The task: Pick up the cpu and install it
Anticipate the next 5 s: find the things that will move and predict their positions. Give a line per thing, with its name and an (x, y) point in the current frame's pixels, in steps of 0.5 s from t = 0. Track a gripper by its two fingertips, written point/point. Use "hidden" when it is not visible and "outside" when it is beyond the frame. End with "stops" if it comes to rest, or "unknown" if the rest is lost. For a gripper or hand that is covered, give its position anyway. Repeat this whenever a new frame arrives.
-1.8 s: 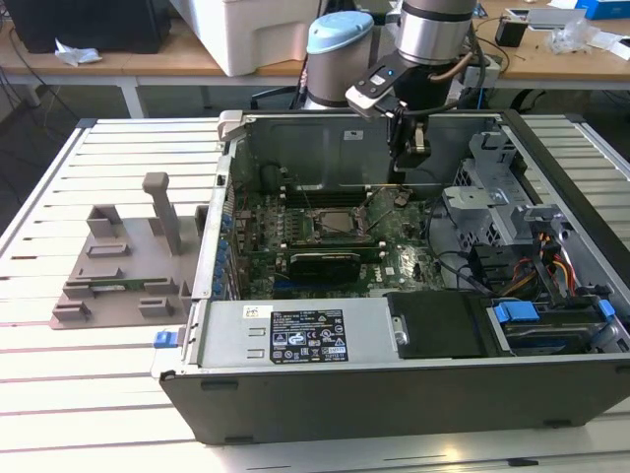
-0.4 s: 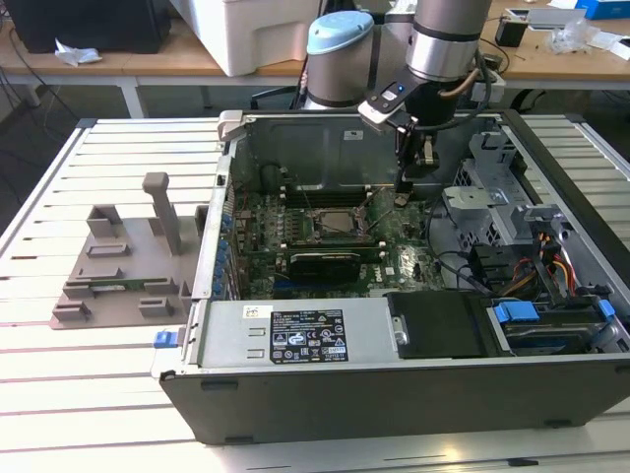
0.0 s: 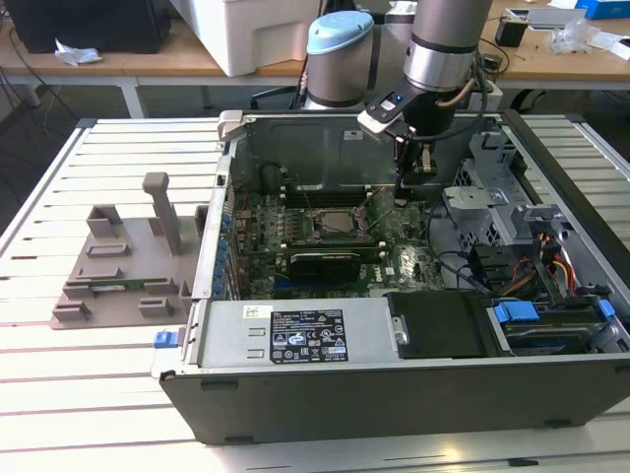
metal CPU socket cover: (375, 208) (373, 207) (370, 205) (366, 204) (364, 203) (362, 203) (359, 203) (345, 212) (337, 222) stops
gripper: (400, 197)/(400, 197) (394, 199)/(394, 199) (387, 199)/(387, 199) (380, 199)/(380, 199) (377, 199)/(377, 199) (373, 200)/(373, 199) (370, 200)/(370, 199) (367, 200)/(367, 200) (364, 200)/(364, 200) (358, 201)/(358, 201) (355, 203)/(355, 202)

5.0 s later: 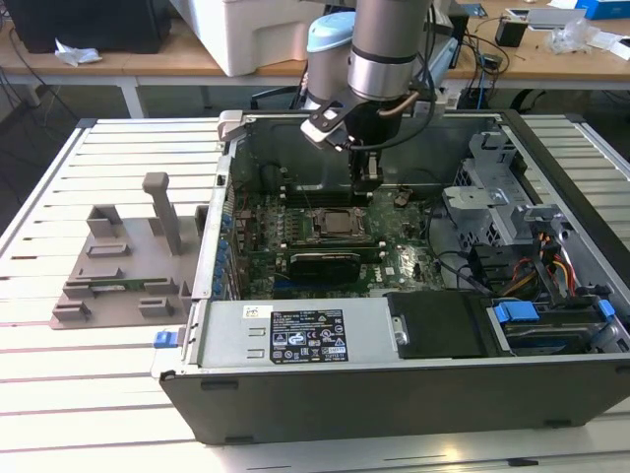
gripper: (355, 203)/(355, 202) (352, 204)/(352, 204) (347, 206)/(347, 205) (342, 210)/(342, 209) (340, 214)/(340, 213) (337, 221)/(337, 220) (333, 221)/(333, 221) (331, 219)/(331, 219) (322, 220)/(322, 220) (317, 221)/(317, 220) (316, 222)/(316, 222)

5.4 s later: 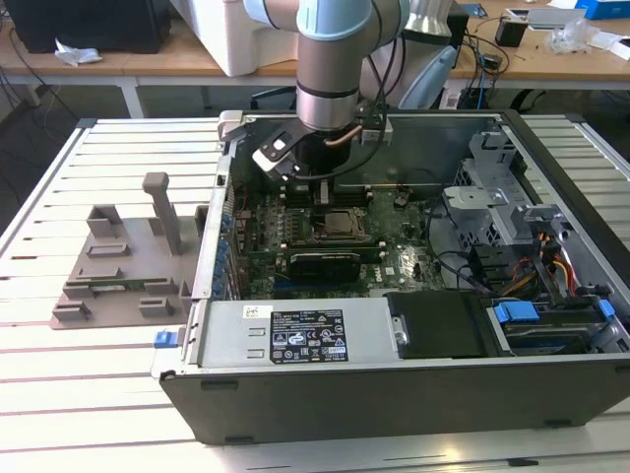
gripper: (317, 223)/(317, 222) (322, 218)/(322, 218) (333, 217)/(333, 217) (341, 212)/(341, 212) (341, 205)/(341, 204) (342, 196)/(342, 195) stops

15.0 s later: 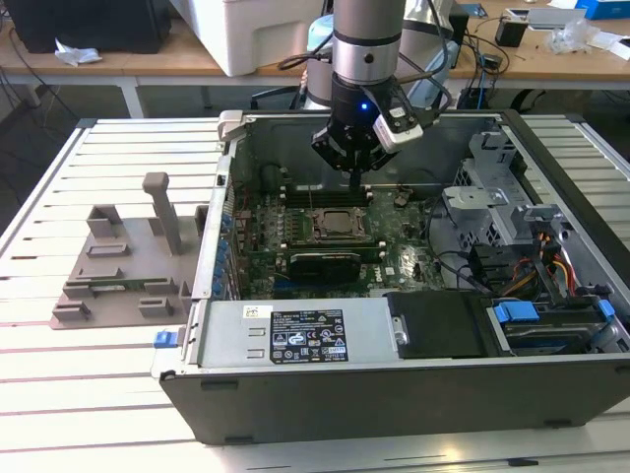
gripper: (353, 189)/(353, 189) (351, 189)/(350, 189) (348, 189)/(348, 189) (349, 175)/(349, 175) (336, 175)/(335, 175) (325, 175)/(325, 175) (319, 175)/(318, 175) (312, 175)/(312, 175) (305, 174)/(304, 174) (301, 174)/(300, 174) (301, 178)/(300, 178)

